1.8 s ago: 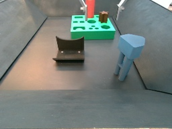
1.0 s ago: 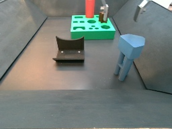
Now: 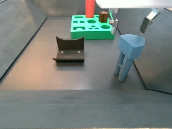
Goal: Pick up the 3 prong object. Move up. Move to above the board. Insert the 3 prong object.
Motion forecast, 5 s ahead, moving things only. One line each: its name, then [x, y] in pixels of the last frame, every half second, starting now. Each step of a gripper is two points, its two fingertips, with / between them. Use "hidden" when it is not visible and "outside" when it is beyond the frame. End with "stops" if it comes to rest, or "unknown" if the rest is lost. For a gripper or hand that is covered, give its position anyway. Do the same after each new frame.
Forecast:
blue three-prong object: [129, 54] [129, 54] [129, 54] [129, 54] [133, 54] [134, 52] [137, 48] [143, 35] [150, 23] [158, 11] [154, 3]
gripper: [115, 33]/[140, 32] [117, 38]/[141, 35] [121, 44]/[144, 40] [121, 52]/[143, 47] [129, 51]/[139, 49] [130, 51]/[140, 49] [132, 46]/[142, 44] [136, 35]/[147, 34] [147, 16]/[160, 15] outside outside

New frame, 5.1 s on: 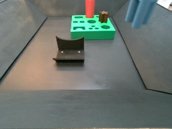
blue three-prong object: [144, 4] [125, 2] [112, 1] hidden hidden hidden hidden [94, 2] [94, 4] [94, 8] [94, 12]
gripper: outside outside outside outside outside outside outside outside outside outside/[98, 0] [91, 3]/[99, 4]

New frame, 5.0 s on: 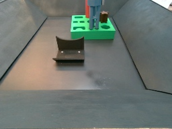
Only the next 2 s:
blue three-prong object: [94, 12] [94, 12] [95, 13] [95, 15] [93, 17]
gripper: [91, 3]/[99, 4] [92, 4]/[99, 5] [92, 4]/[100, 5] [93, 6]/[100, 7] [91, 13]/[98, 14]

